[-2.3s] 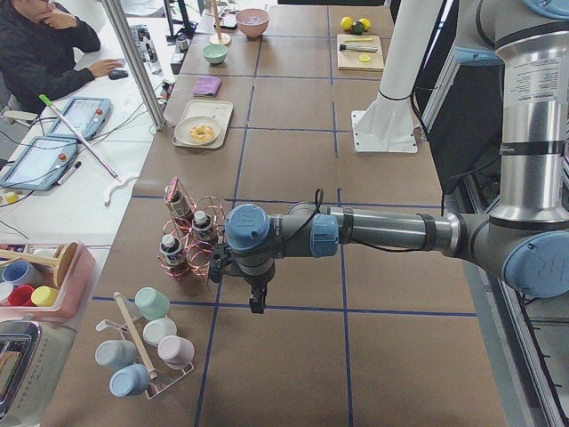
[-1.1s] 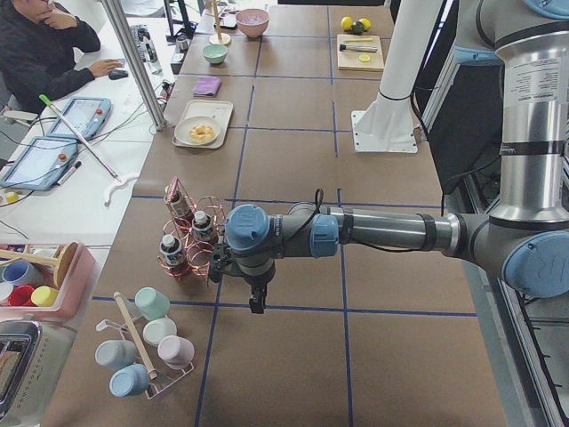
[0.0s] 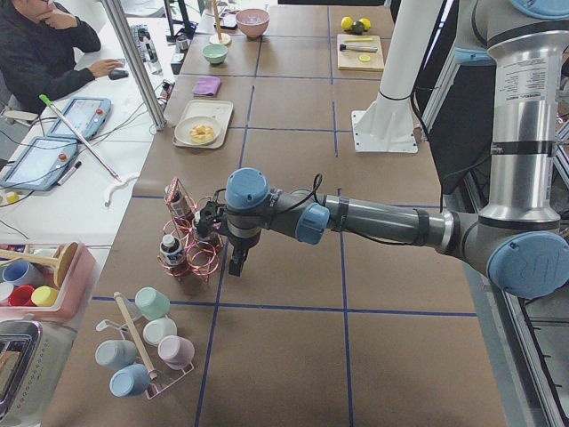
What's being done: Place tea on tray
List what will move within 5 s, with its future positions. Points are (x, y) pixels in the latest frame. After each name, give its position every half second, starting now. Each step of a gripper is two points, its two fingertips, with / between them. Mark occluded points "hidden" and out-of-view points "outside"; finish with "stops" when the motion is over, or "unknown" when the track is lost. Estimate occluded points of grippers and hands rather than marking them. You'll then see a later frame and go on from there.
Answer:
robot's left gripper: (239, 274)/(249, 245) (231, 240)/(240, 213) (216, 225)/(223, 200) (198, 223)/(207, 199) (191, 227)/(200, 203) (195, 227)/(202, 203) (198, 227)/(204, 205) (198, 227)/(203, 208) (198, 227)/(203, 209) (197, 223)/(200, 211) (196, 214)/(199, 206)

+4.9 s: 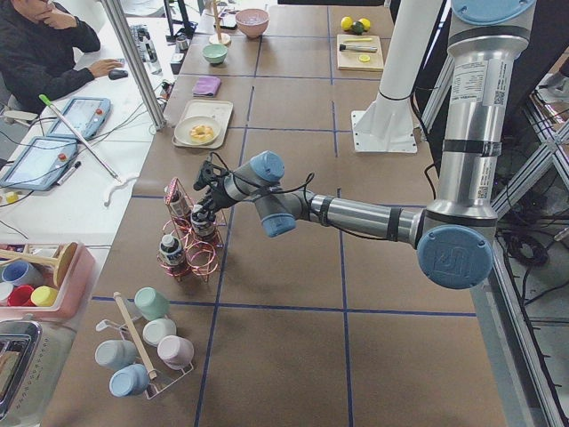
tea bottle with white cap: (204, 226) (201, 219) (203, 209) (218, 193) (233, 174) (249, 146) (265, 118) (269, 109) (270, 107) (272, 109) (274, 110)
robot's left gripper: (196, 217)/(199, 209) (194, 208)/(197, 199) (188, 201)/(191, 192) (203, 179)/(205, 169) (222, 161)/(224, 153) (246, 120)/(247, 113) (264, 98)/(265, 93) (263, 90)/(264, 85) (264, 92)/(265, 87) stops

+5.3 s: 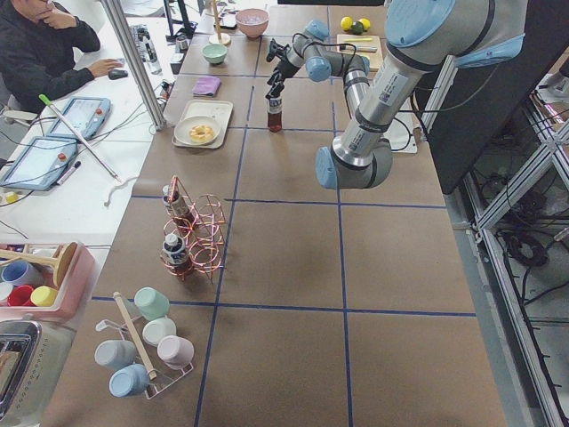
robot's left gripper: (267, 99)/(269, 86) (270, 87)/(272, 71) (264, 104)/(266, 87) (265, 146)/(271, 130) (270, 181)/(276, 164) (263, 208)/(271, 189) (252, 227)/(263, 205) (250, 233)/(261, 210) (251, 237)/(263, 213) stops
robot's right gripper: outside outside outside outside (263, 3)/outside (266, 32)/(268, 25) (271, 62)/(274, 53) (274, 84)/(277, 72) (272, 94)/(275, 81) (271, 97)/(273, 86) (271, 97)/(273, 88)

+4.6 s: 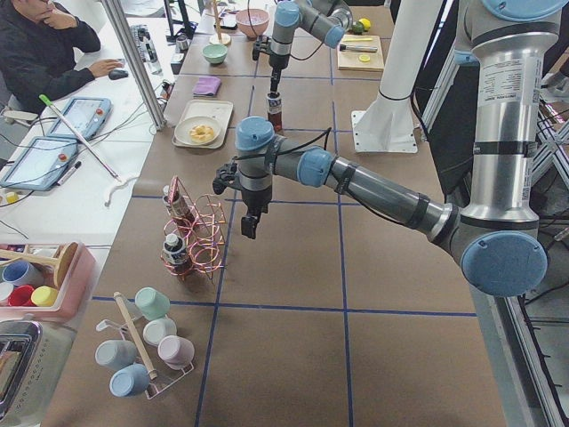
tea bottle with white cap: (275, 111) (275, 111) (271, 108) (259, 99) (245, 91) (226, 90) (207, 88) (207, 92) stops
robot's right gripper: (271, 97)/(273, 87) (271, 97)/(273, 88) (272, 95)/(273, 90) (263, 83)/(264, 78) (242, 73)/(243, 69) (215, 69)/(217, 64) (202, 71)/(204, 66) (202, 74)/(203, 69) (201, 77)/(203, 73) (201, 78)/(203, 70) (200, 72)/(203, 61)

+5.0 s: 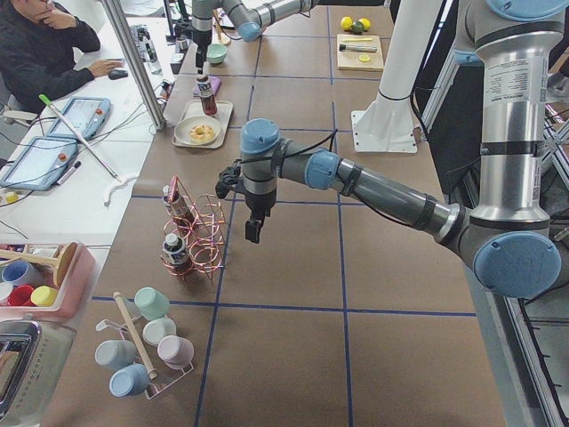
robot's left gripper: (256, 242)/(266, 217) (257, 243)/(267, 219) (266, 261)/(273, 234) (275, 291)/(281, 261) (282, 307)/(288, 275) (283, 312)/(287, 279) stops
robot's right gripper: (200, 72)/(203, 61) (225, 53)/(227, 43) (255, 30)/(252, 21) (277, 8)/(272, 1) (285, 6)/outside (288, 1)/outside stops

